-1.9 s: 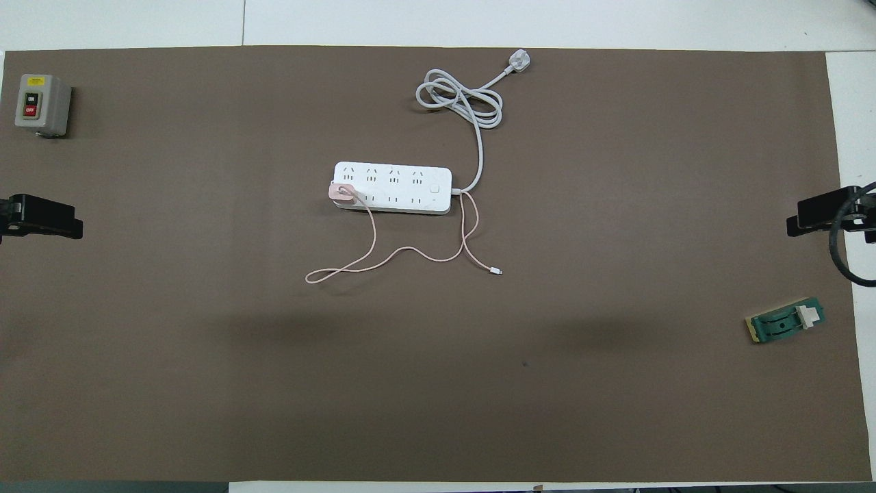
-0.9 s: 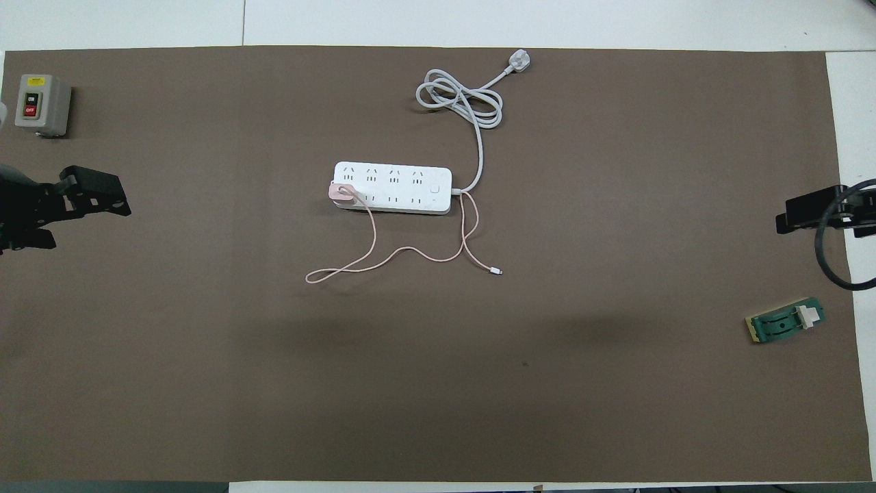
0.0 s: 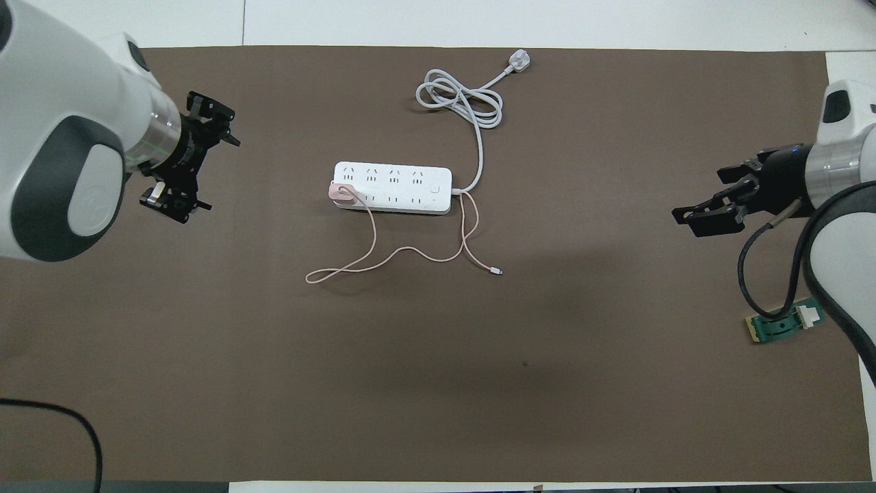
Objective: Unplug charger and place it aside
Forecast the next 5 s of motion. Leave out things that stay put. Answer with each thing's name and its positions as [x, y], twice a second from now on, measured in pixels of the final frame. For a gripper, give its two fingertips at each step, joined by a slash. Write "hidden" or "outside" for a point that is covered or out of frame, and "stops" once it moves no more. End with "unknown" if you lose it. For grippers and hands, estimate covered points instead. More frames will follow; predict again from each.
robot's left gripper: [233, 142]/[208, 200] [312, 144]/[296, 196] [350, 152]/[339, 201] [343, 171]/[333, 219] [345, 174]/[335, 221] [346, 173]/[337, 220] [349, 184]/[339, 227] [345, 186]/[335, 228] stops
robot's right gripper: [715, 177]/[675, 215] [607, 158]/[584, 208] [562, 153]/[540, 201] [524, 157]/[498, 202] [490, 159]/[461, 200] [490, 154]/[461, 194] [473, 152]/[442, 191] [467, 158]/[426, 173] [430, 191]/[395, 171] [426, 199]/[413, 153] [419, 206]/[424, 155]

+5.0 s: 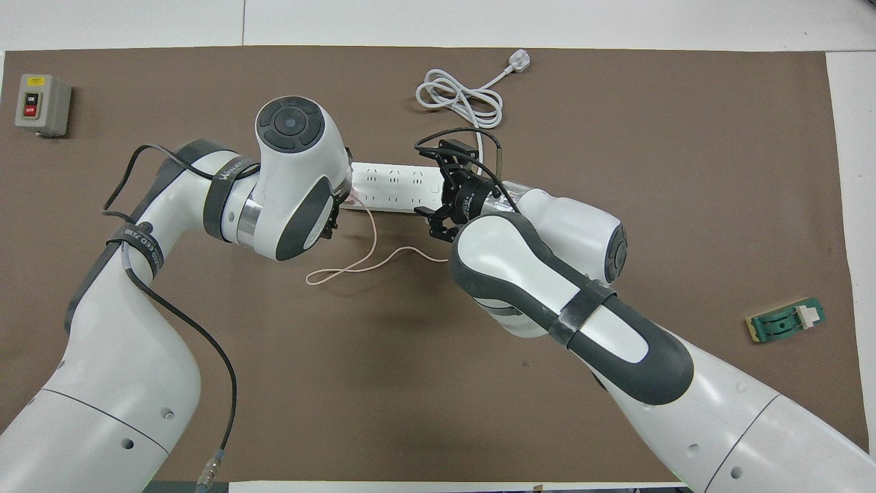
robot's left gripper: [343, 181]/[332, 223] [343, 181]/[332, 223] [343, 181]/[332, 223] [345, 177]/[334, 219] [346, 171]/[336, 213] [346, 171]/[337, 211] [346, 172]/[337, 212] [345, 179]/[339, 207] stops
robot's right gripper: [419, 206]/[424, 155] [415, 208]/[429, 158] [405, 212]/[428, 166] [404, 226]/[422, 179] [427, 235]/[430, 186] [432, 231]/[428, 184] [428, 220]/[423, 174] [428, 213]/[424, 167] stops

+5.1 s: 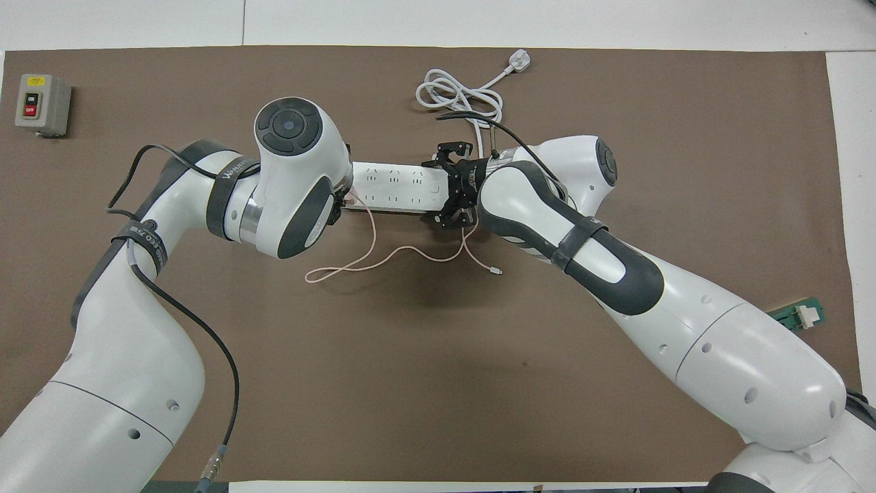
pink charger with cable: [341, 193] [306, 174] [276, 165] [193, 163] [71, 192] [38, 253] [89, 282] [137, 275] [151, 285] [152, 291] [146, 294]
robot's left gripper: [343, 186]/[340, 201] [333, 177]/[328, 193] [274, 157]/[268, 175] [211, 156]/[196, 170] [100, 181]/[78, 187] [42, 260]/[26, 262] [103, 271]/[92, 275] [147, 267]/[139, 272] [160, 277]/[153, 280] [161, 283]/[155, 285] [155, 276]/[138, 278]
robot's right gripper: [427, 212]/[424, 167] [427, 212]/[424, 167] [426, 212]/[424, 167] [426, 212]/[424, 166] [459, 184]/[453, 135] [533, 159]/[507, 113] [641, 182]/[593, 163] [712, 221]/[651, 213] [758, 239]/[693, 229] [781, 224]/[714, 213] [784, 219]/[719, 214]

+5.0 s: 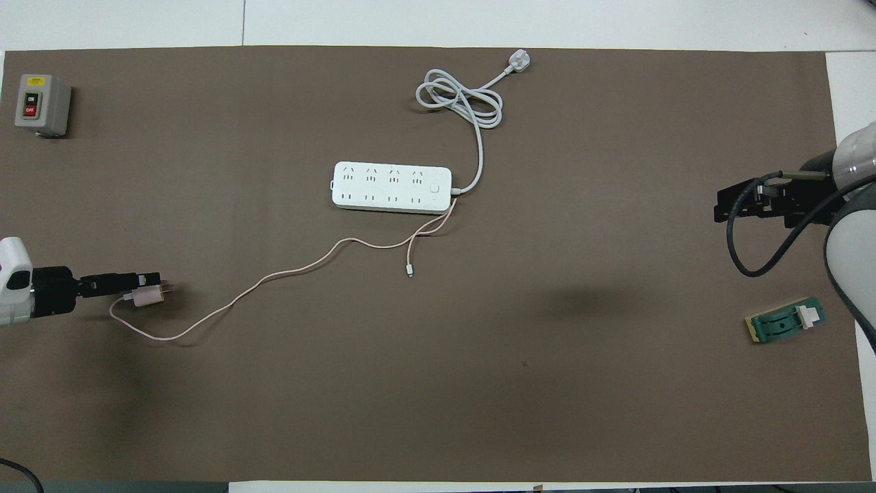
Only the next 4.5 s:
robot's left gripper: [155, 276]/[138, 278] [134, 246]/[100, 249] [68, 236]/[9, 246] [14, 256]/outside [49, 232]/outside [96, 224]/[21, 225] [118, 237]/[46, 236] stops
robot's right gripper: [784, 219]/[719, 214] [797, 218]/[732, 211] [875, 223]/[804, 209] [870, 216]/[798, 206] stops

